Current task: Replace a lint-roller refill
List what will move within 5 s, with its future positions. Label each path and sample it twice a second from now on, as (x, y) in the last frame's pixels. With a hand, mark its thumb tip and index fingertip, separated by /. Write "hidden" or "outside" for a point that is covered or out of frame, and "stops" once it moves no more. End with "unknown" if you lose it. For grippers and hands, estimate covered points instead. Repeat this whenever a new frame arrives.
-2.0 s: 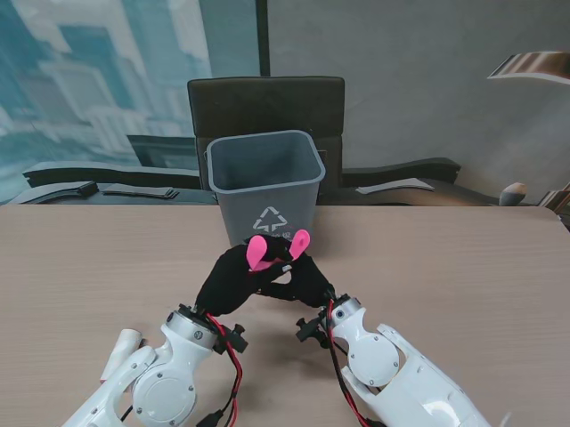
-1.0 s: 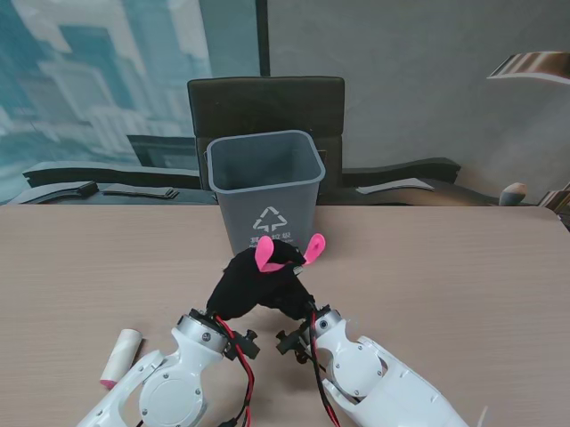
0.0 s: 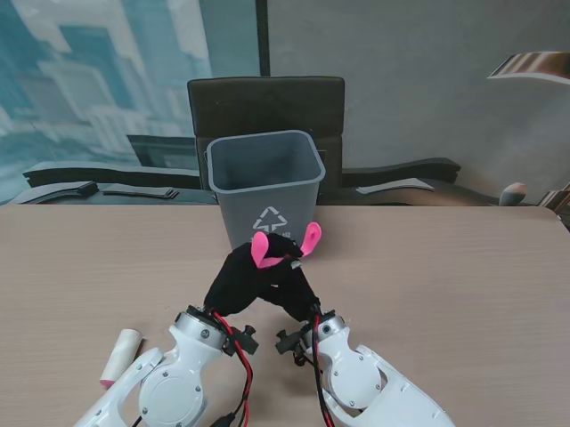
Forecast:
pink lint-roller handle: (284, 258) (271, 246) (288, 248) (292, 260) (291, 266) (288, 271) (287, 273) (285, 274) (281, 272) (279, 269) (281, 264)
left robot hand: (297, 263)/(302, 252) (293, 265)/(294, 229) (278, 273)/(273, 230) (277, 282)/(270, 236) (280, 289)/(271, 246) (283, 290)/(272, 260) (283, 290)/(274, 273) (282, 291)/(275, 274) (278, 290)/(273, 272) (276, 288)/(271, 270) (278, 287)/(273, 267)
right robot hand: (256, 292)/(272, 266) (256, 287)/(268, 263) (274, 285)/(286, 261) (290, 292)/(299, 264) (296, 295)/(300, 265) (291, 300)/(294, 270) (289, 303)/(292, 273) (287, 302)/(291, 273) (289, 296)/(287, 268) (287, 285)/(275, 255) (276, 275)/(263, 248)

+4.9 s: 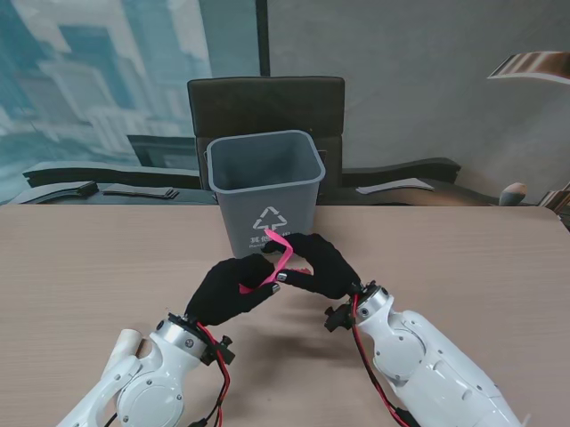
pink lint-roller handle: (281, 265) (280, 261) (282, 258) (290, 254) (299, 250) (301, 253) (299, 257) (297, 258) (297, 259) (297, 258) (301, 255)
white refill roll with pink caps: (120, 358) (120, 358) (120, 358) hidden hidden hidden (120, 358) (120, 358) (121, 357) (124, 354) (135, 351)
left robot hand: (278, 287)/(273, 268) (278, 283)/(273, 263) (271, 282)/(266, 260) (255, 287)/(249, 261) (239, 292)/(233, 262) (193, 320)/(181, 290) (145, 352)/(125, 324) (133, 362)/(108, 334) (138, 360)/(118, 334) (145, 358)/(132, 334) (150, 362)/(144, 332)
right robot hand: (278, 277)/(264, 248) (271, 268)/(263, 250) (274, 261)/(272, 251) (284, 256)/(288, 246) (294, 252)/(305, 241) (296, 253)/(310, 243) (293, 257)/(307, 247) (291, 258)/(305, 248) (290, 259)/(304, 249) (291, 258)/(305, 249) (295, 255)/(309, 246)

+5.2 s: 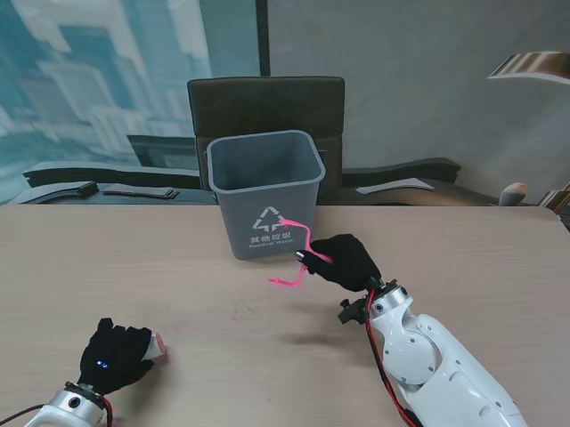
pink lint-roller handle: (303, 254) (308, 249) (305, 252) (296, 262) (295, 264) (296, 265) (298, 266) (299, 265) (302, 264) (304, 263) (306, 261)
white refill roll with pink caps: (140, 350) (198, 306) (231, 266) (243, 252) (256, 256) (257, 255) (255, 251) (263, 254) (268, 258) (271, 260) (275, 261)
left robot hand: (152, 363)/(149, 332) (214, 319)/(201, 285) (244, 273)/(225, 243) (255, 257)/(233, 228) (267, 258)/(245, 231) (268, 255)/(246, 229) (266, 250)/(244, 225) (273, 254)/(250, 230) (277, 257)/(254, 233) (280, 259)/(257, 235) (284, 261)/(262, 236)
right robot hand: (297, 254)/(311, 245) (299, 257)/(317, 240) (293, 261)/(314, 242) (284, 269)/(305, 252) (282, 271)/(303, 254) (284, 273)/(305, 254) (286, 274)/(307, 255) (285, 274)/(305, 257) (287, 272)/(306, 256) (290, 269)/(309, 253) (298, 257)/(314, 251)

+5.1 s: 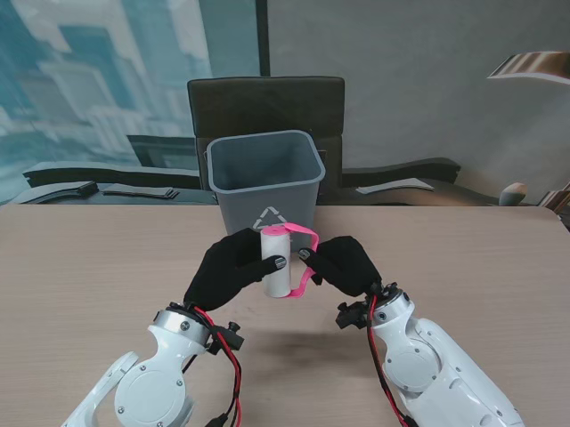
pink lint-roller handle: (307, 261) (303, 263) (302, 263) (302, 262) (300, 260) (296, 258) (291, 259) (291, 265) stops
white refill roll with pink caps: (276, 262) (278, 265) (278, 266) (277, 265) (274, 263) (268, 260) (262, 259) stops
left robot hand: (285, 262)/(264, 237) (288, 265)/(268, 240) (288, 267)/(269, 241) (286, 266)/(268, 240) (283, 266)/(265, 237) (279, 265)/(261, 234) (273, 272)/(259, 237) (272, 275)/(260, 239) stops
right robot hand: (300, 254)/(315, 250) (298, 252)/(307, 258) (297, 250)/(303, 261) (298, 247)/(302, 261) (297, 249)/(298, 255) (296, 252)/(291, 245) (305, 245)/(294, 236) (297, 246)/(290, 233) (291, 249)/(286, 236) stops

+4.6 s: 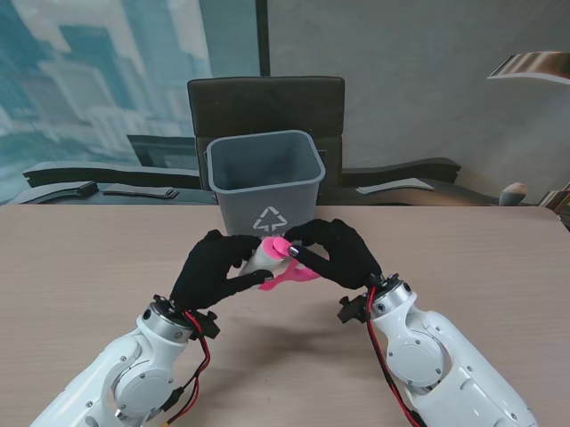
pink lint-roller handle: (291, 267) (291, 267) (291, 268) (291, 270) (289, 272) (294, 272) (297, 268) (299, 264) (316, 259) (347, 294) (368, 313)
white refill roll with pink caps: (262, 262) (264, 264) (265, 265) (265, 265) (263, 263) (269, 264) (275, 266) (276, 265) (291, 261) (326, 299) (351, 322)
left robot hand: (273, 278)/(262, 241) (273, 279)/(263, 242) (274, 280)/(264, 243) (274, 280)/(264, 244) (272, 278)/(261, 241) (275, 279)/(264, 243) (279, 279)/(266, 244) (280, 277)/(267, 242) (269, 270)/(272, 238) (254, 281)/(257, 255) (251, 284)/(253, 263)
right robot hand: (289, 250)/(284, 236) (289, 247)/(284, 236) (288, 246)/(282, 236) (289, 253)/(282, 239) (299, 281)/(294, 247) (300, 292)/(293, 250) (310, 282)/(299, 246) (313, 278)/(307, 246) (330, 270)/(324, 241) (360, 304)/(352, 279) (382, 323)/(373, 299)

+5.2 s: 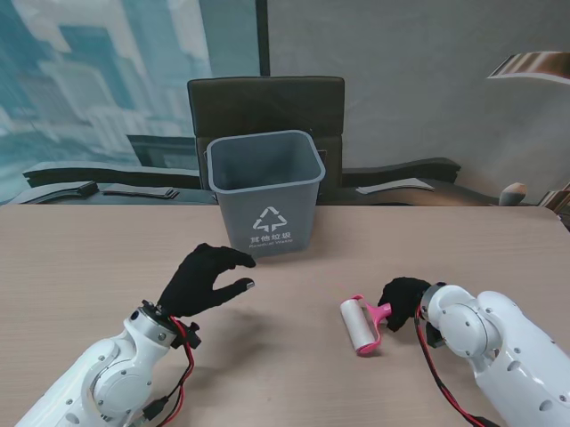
pink lint-roller handle: (373, 318) (385, 316) (410, 315) (413, 317) (374, 320) (360, 319) (392, 312) (429, 309) (397, 313) (346, 319) (368, 312)
white refill roll with pink caps: (358, 326) (369, 324) (394, 322) (396, 324) (359, 329) (346, 328) (377, 320) (414, 314) (382, 319) (331, 327) (354, 320)
right robot hand: (389, 326)/(379, 303) (402, 326)/(392, 301) (429, 328)/(419, 302) (433, 329)/(423, 302) (394, 329)/(382, 303) (380, 326)/(367, 301) (413, 319)/(401, 294) (452, 319)/(441, 293) (418, 321)/(406, 294) (365, 323)/(352, 299) (387, 317)/(374, 293)

